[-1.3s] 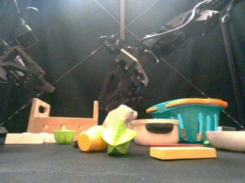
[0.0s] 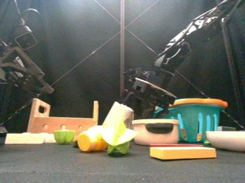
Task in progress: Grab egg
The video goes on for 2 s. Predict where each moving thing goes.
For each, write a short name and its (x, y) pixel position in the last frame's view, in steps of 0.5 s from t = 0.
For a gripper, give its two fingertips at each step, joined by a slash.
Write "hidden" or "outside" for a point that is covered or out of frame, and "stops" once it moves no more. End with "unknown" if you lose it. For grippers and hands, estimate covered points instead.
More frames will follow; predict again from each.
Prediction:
right gripper: (116, 116)/(142, 125) (118, 120)/(144, 129) (119, 122)/(144, 131) (119, 124)/(140, 132) (121, 123)/(134, 128)

